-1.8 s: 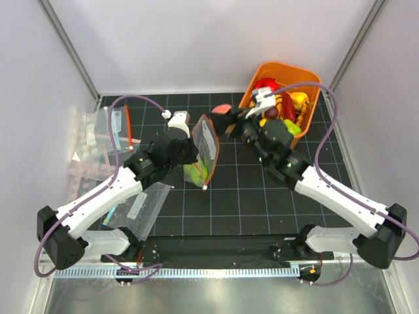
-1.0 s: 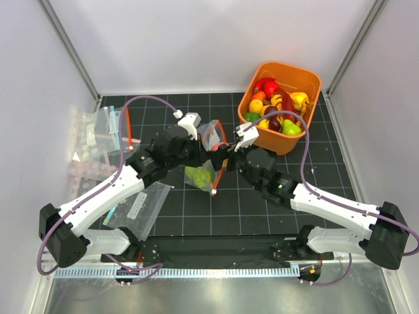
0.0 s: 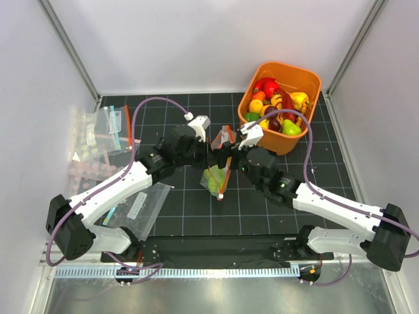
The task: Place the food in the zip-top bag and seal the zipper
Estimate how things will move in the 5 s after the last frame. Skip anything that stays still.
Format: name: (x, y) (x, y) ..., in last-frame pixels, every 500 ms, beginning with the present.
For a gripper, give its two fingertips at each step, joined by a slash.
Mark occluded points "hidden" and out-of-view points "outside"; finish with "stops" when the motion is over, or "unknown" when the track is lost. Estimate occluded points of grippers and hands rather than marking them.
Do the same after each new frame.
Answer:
clear zip-top bag with orange zipper: (218, 162) (218, 163) (219, 162) (218, 161) (218, 160) (218, 159) (218, 159) (218, 159) (218, 160) (222, 154) (219, 155)
pink-orange peach: (227, 153) (228, 159) (228, 162) (228, 161) (227, 159) (226, 157) (226, 156) (226, 156) (228, 158) (224, 158) (214, 159)
robot's left gripper: (218, 161)/(218, 161) (217, 161)/(217, 161) (216, 159)/(216, 159) (214, 157)/(214, 157) (214, 156)/(214, 156) (214, 156)/(214, 156) (214, 156)/(214, 156) (214, 156)/(214, 156) (213, 155)/(214, 155) (210, 151)/(210, 151) (207, 150)/(207, 150)
robot's right gripper: (215, 150)/(234, 145) (215, 150)/(235, 145) (214, 149)/(236, 145) (214, 150)/(238, 146) (216, 148)/(240, 144) (233, 139)/(250, 138) (237, 136)/(250, 135) (232, 138)/(245, 136) (233, 140)/(233, 140) (244, 133)/(244, 133) (246, 136)/(246, 136)

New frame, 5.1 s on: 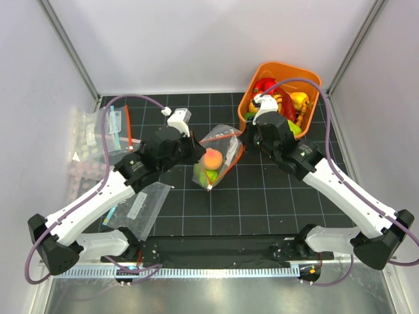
clear zip-top bag with orange zipper: (217, 156) (199, 158) (200, 154) (197, 154) stops
pink-orange peach: (211, 159) (189, 154) (193, 151) (189, 152) (188, 152) (188, 152) (190, 153) (189, 154) stops
red chili pepper: (263, 83) (263, 83) (263, 83) (263, 83) (263, 95) hidden (263, 105) (262, 104) (261, 103) (260, 95) (224, 119)
small orange pumpkin: (259, 97) (259, 97) (259, 97) hidden (257, 106) (257, 113) (256, 114) (255, 114) (254, 115) (255, 114) hidden
green bell pepper: (252, 118) (252, 118) (252, 118) (252, 118) (247, 131) (246, 138) stops
orange plastic basket: (280, 108) (280, 108) (280, 108) (280, 108) (277, 119) (276, 126) stops
dark red toy lobster: (287, 106) (287, 106) (287, 106) (287, 106) (287, 116) hidden (285, 127) (285, 127) (285, 127) (285, 127) hidden
robot's left gripper: (204, 149)/(204, 149) (190, 149)/(191, 149) (185, 146)/(186, 146) (184, 147)/(184, 147) (184, 147)/(184, 147) (185, 147)/(185, 147) stops
robot's right gripper: (243, 136)/(244, 136) (224, 144)/(243, 142) (230, 135)/(251, 134) (248, 114)/(269, 119) (258, 138)/(279, 147) (257, 125)/(280, 133) (261, 102)/(275, 112) (259, 92)/(264, 106) (255, 101)/(256, 104) (259, 88)/(261, 92) (226, 126)/(229, 126)

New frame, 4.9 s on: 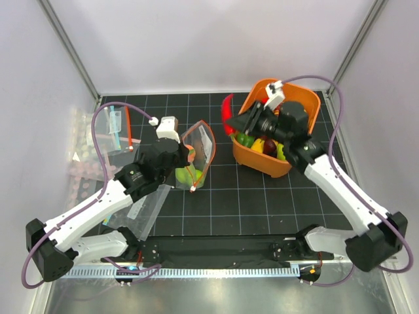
clear zip-top bag with orange zipper: (195, 156) (194, 157) (190, 158) (199, 162) (209, 162) (203, 161) (195, 158) (183, 160) (186, 160) stops
pink-orange peach: (187, 154) (185, 154) (182, 155) (192, 159) (200, 161) (196, 158) (192, 155) (171, 160) (175, 160) (178, 161) (179, 161)
red chili pepper: (227, 114) (199, 157) (197, 162) (206, 155) (214, 152) (208, 160) (202, 170) (189, 170) (192, 170) stops
small orange pumpkin: hidden (255, 114) (255, 114) (255, 114) (255, 114) (255, 114) (255, 114) (254, 114) (249, 115) (245, 116) (245, 118)
dark red toy lobster: hidden (285, 125) (285, 125) (285, 125) (285, 125) (285, 125) (285, 125) hidden hidden hidden (269, 124)
robot's left gripper: (187, 149)/(187, 149) (184, 148)/(184, 148) (180, 148)/(180, 148) (192, 153)/(192, 153) (207, 160)/(207, 160) (203, 157)/(203, 157) (185, 150)/(185, 150) (178, 149)/(179, 149) (179, 150)/(179, 150) stops
robot's right gripper: (228, 120)/(232, 121) (205, 165)/(207, 163) (200, 171)/(203, 169) (206, 162)/(209, 160) (215, 153)/(218, 153) (210, 155)/(222, 153) (227, 148)/(241, 147) (257, 110)/(280, 118) (256, 123)/(274, 130) (259, 124)/(263, 126) (264, 121)/(268, 123)

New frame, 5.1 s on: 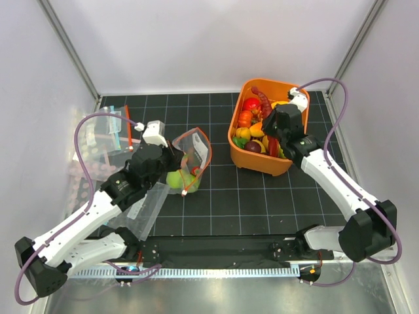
clear zip-top bag with orange zipper: (188, 162) (188, 162) (188, 162) (188, 163) (189, 163) (189, 163) (189, 163) (190, 164) (190, 165) (174, 163) (173, 164)
pink-orange peach: (179, 161) (179, 161) (179, 161) (179, 161) (180, 161) (180, 161) (180, 161) (181, 161) (181, 160) (165, 163) (166, 164)
red chili pepper: (194, 172) (194, 172) (194, 172) (195, 173) (196, 173) (196, 173) (196, 173) (196, 174) (196, 175) (183, 170) (183, 171)
dark red toy lobster: (269, 124) (271, 131) (268, 126) (267, 126) (267, 127) (266, 128) (264, 130) stops
robot's left gripper: (182, 151)/(182, 151) (182, 152)/(182, 152) (182, 152)/(183, 152) (183, 152)/(183, 152) (184, 153)/(184, 153) (185, 153)/(185, 153) (185, 153)/(185, 153) (185, 153)/(185, 153) (184, 153)/(184, 153) (165, 153)/(165, 153) (163, 152)/(163, 152)
robot's right gripper: (264, 121)/(268, 123) (241, 120)/(264, 124) (233, 140)/(253, 142) (252, 138)/(260, 139) (246, 134)/(269, 138) (237, 142)/(257, 145) (249, 138)/(255, 140) (249, 131)/(269, 138) (253, 131)/(274, 140) (260, 125)/(280, 135) (246, 116)/(267, 124)

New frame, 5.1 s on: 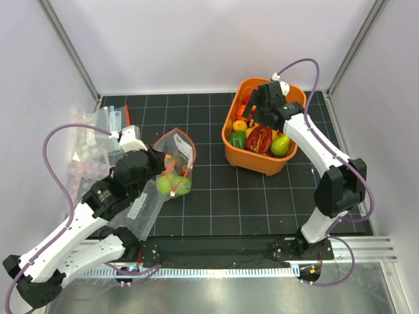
clear zip-top bag with orange zipper: (174, 164) (178, 165) (178, 166) (176, 167) (174, 169) (175, 170) (178, 171) (185, 167) (200, 158) (206, 156) (210, 159)
pink-orange peach: (166, 164) (170, 165) (169, 164) (168, 164) (167, 166) (167, 167) (171, 167) (175, 164) (189, 158) (196, 157) (203, 159)
red chili pepper: (183, 171) (187, 173) (186, 174) (184, 175) (183, 177) (183, 178) (186, 178) (192, 172) (202, 160) (209, 160) (213, 163)
small orange pumpkin: (243, 113) (242, 114) (241, 113) (240, 109) (241, 105) hidden (256, 100) (261, 96) (256, 108) (231, 132) (222, 145)
green bell pepper: (238, 139) (238, 139) (234, 138) (230, 133) (228, 125) (232, 122) (243, 129) (245, 131) (245, 131) hidden hidden
orange plastic basket: (264, 126) (264, 126) (261, 126) (258, 122) (256, 117) (260, 115) (271, 120) stops
dark red toy lobster: (263, 130) (263, 130) (262, 129) (262, 126) (262, 122) (266, 122) (278, 127) stops
robot's left gripper: (163, 153)/(163, 153) (168, 154)/(168, 154) (169, 153)/(169, 153) (167, 154)/(167, 153) (165, 159)/(165, 159) (164, 161)/(165, 161) (171, 162)/(171, 162) (180, 156)/(180, 156) (192, 145)/(193, 145) (202, 142)/(202, 142) (204, 144)/(205, 144)
robot's right gripper: (245, 115)/(265, 124) (238, 114)/(255, 121) (237, 109)/(252, 117) (235, 106)/(246, 115) (236, 100)/(251, 111) (242, 93)/(250, 101) (258, 98)/(265, 107) (262, 92)/(268, 101) (258, 103)/(264, 112) (233, 130)/(242, 134) (221, 140)/(231, 143)

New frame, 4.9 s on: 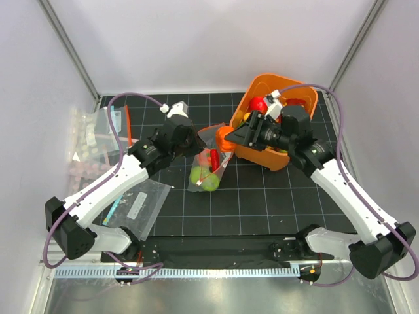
clear zip-top bag with orange zipper: (210, 158) (208, 164) (211, 156) (205, 161) (200, 159) (202, 158) (197, 158) (199, 156) (199, 156) (199, 153) (203, 150)
pink-orange peach: (204, 158) (197, 163) (203, 157) (195, 161) (189, 159) (190, 159) (186, 159) (189, 157) (189, 156) (188, 153) (194, 150)
red chili pepper: (214, 162) (210, 169) (213, 159) (207, 163) (202, 161) (202, 160) (199, 161) (200, 159) (200, 158) (200, 156) (205, 153)
small orange pumpkin: (226, 139) (211, 166) (212, 158) (206, 164) (201, 161) (202, 160) (197, 161) (200, 158) (200, 157) (199, 155) (204, 152)
green bell pepper: hidden hidden (245, 131) (245, 131) (245, 131) (245, 131) (245, 131) (245, 131) (249, 116) (245, 107) (227, 117)
robot's left gripper: (204, 144)/(204, 144) (204, 146)/(204, 146) (204, 142)/(204, 141) (200, 146)/(200, 145) (194, 143)/(194, 143) (193, 143)/(193, 143) (191, 143)/(191, 143) (192, 141)/(192, 141) (192, 139)/(192, 139) (192, 135)/(192, 135) (196, 134)/(196, 133)
robot's right gripper: (226, 138)/(235, 141) (215, 147)/(235, 150) (240, 108)/(247, 118) (245, 110)/(245, 111) (250, 110)/(250, 112) (255, 104)/(264, 119) (246, 114)/(261, 128) (239, 129)/(252, 140) (244, 111)/(257, 123) (239, 98)/(251, 112) (220, 110)/(232, 121)

